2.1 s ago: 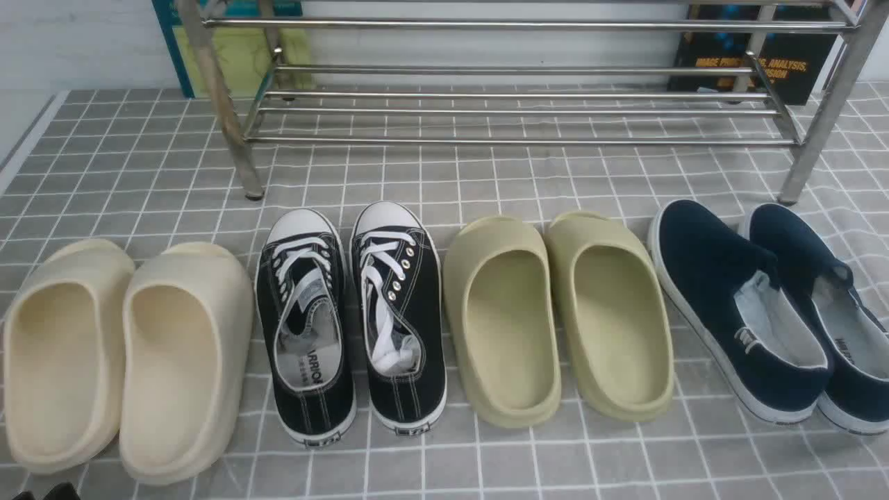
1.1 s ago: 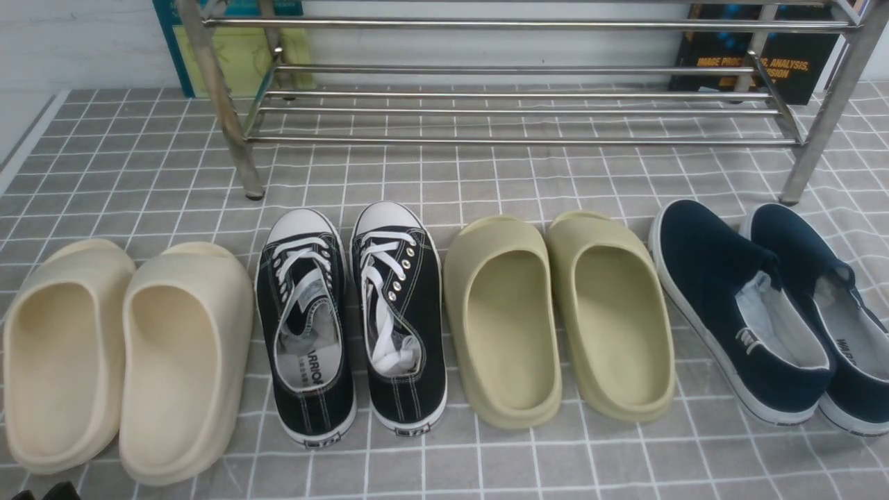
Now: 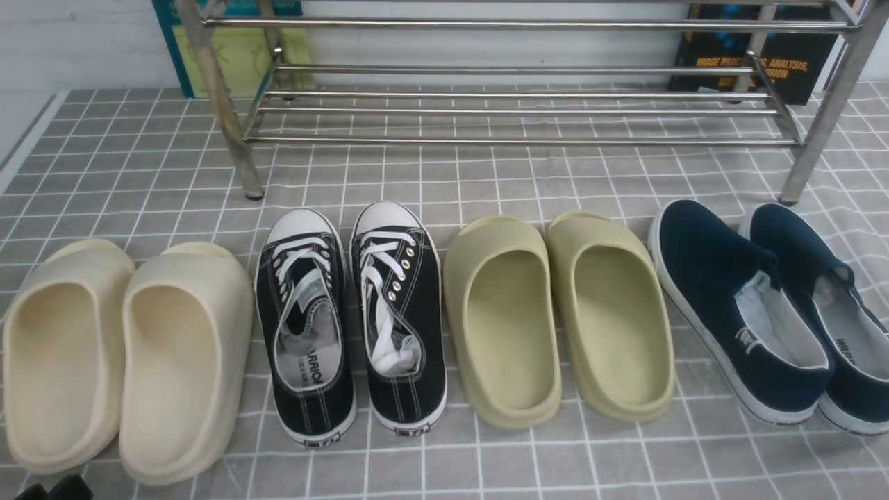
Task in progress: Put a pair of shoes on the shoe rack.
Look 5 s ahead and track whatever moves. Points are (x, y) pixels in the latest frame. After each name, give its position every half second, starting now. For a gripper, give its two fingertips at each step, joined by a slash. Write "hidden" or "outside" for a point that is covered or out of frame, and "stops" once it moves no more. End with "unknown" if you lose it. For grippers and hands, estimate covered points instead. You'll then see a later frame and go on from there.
black canvas sneaker: (306, 326) (306, 326) (306, 326) (306, 326) (306, 326) (306, 326) (308, 326) (318, 246) (327, 179) (329, 122) (325, 89)
black canvas sneaker: (399, 318) (399, 318) (399, 318) (399, 318) (399, 318) (399, 318) (399, 318) (406, 301) (399, 307) stops
robot's left gripper: outside/(76, 497) (114, 478)/(122, 457) (96, 441)/(93, 420) (1, 342)/(1, 342) (148, 368)/(150, 368) (232, 357)/(283, 353) (272, 388)/(288, 387) (276, 285)/(276, 285) (286, 196)/(286, 196) (300, 149)/(300, 149) (298, 129)/(298, 129)

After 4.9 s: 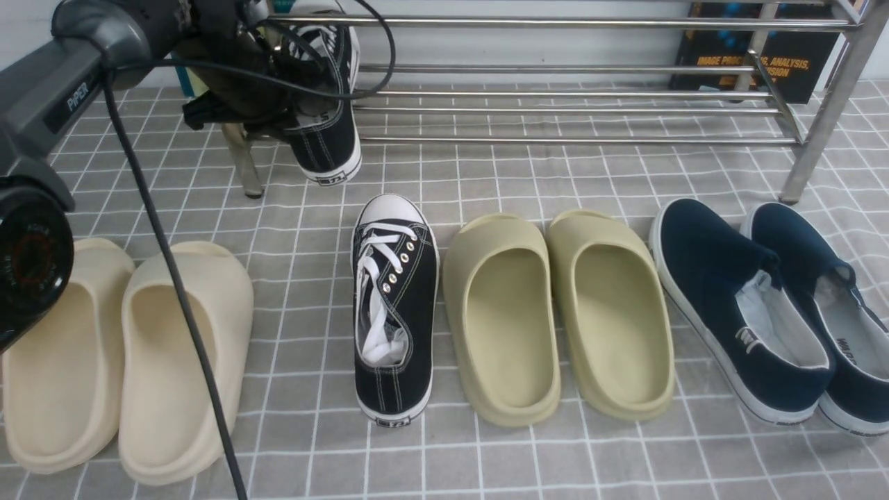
black canvas sneaker: (324, 89) (329, 94) (328, 112) (328, 112) (328, 111) (328, 105) (329, 98) stops
black canvas sneaker: (394, 310) (394, 310) (394, 310) (394, 310) (394, 310) (394, 310) (394, 310) (394, 310) (394, 310) (394, 310) (410, 260)
robot's left gripper: (296, 133)/(296, 133) (293, 128)/(300, 125) (241, 78)/(266, 74) (264, 135)/(264, 135) (318, 212)/(318, 212) (324, 166)/(324, 166) (275, 144)/(276, 143) (259, 19)/(261, 19) (287, 319)/(300, 319) (331, 353)/(374, 351) (355, 330)/(355, 330)

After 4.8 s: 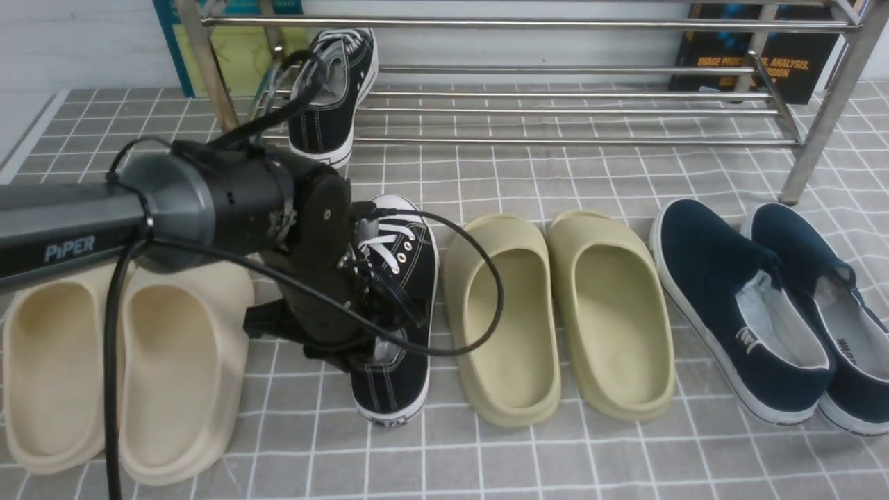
black canvas sneaker: (393, 310) (435, 185) (430, 142) (424, 107) (413, 106) (413, 106) (413, 106) (413, 99) stops
robot's left gripper: (353, 364)/(363, 364) (381, 226)/(382, 226) (374, 167)/(374, 167) (385, 131)/(385, 131) (372, 96)/(390, 92) (331, 73)/(341, 72) (405, 181)/(405, 181) (407, 151)/(407, 151) (366, 129)/(366, 129) outside outside

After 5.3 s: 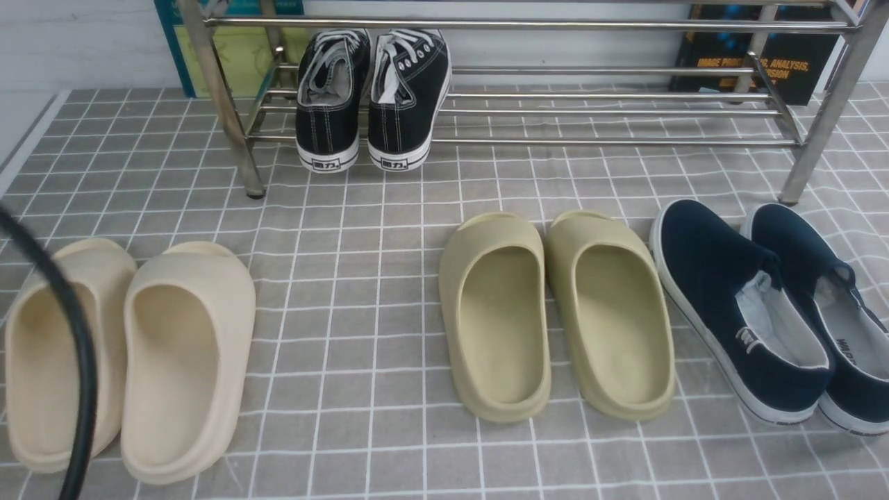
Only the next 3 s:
robot's left gripper: outside outside outside (16, 461)/(17, 461) outside outside outside

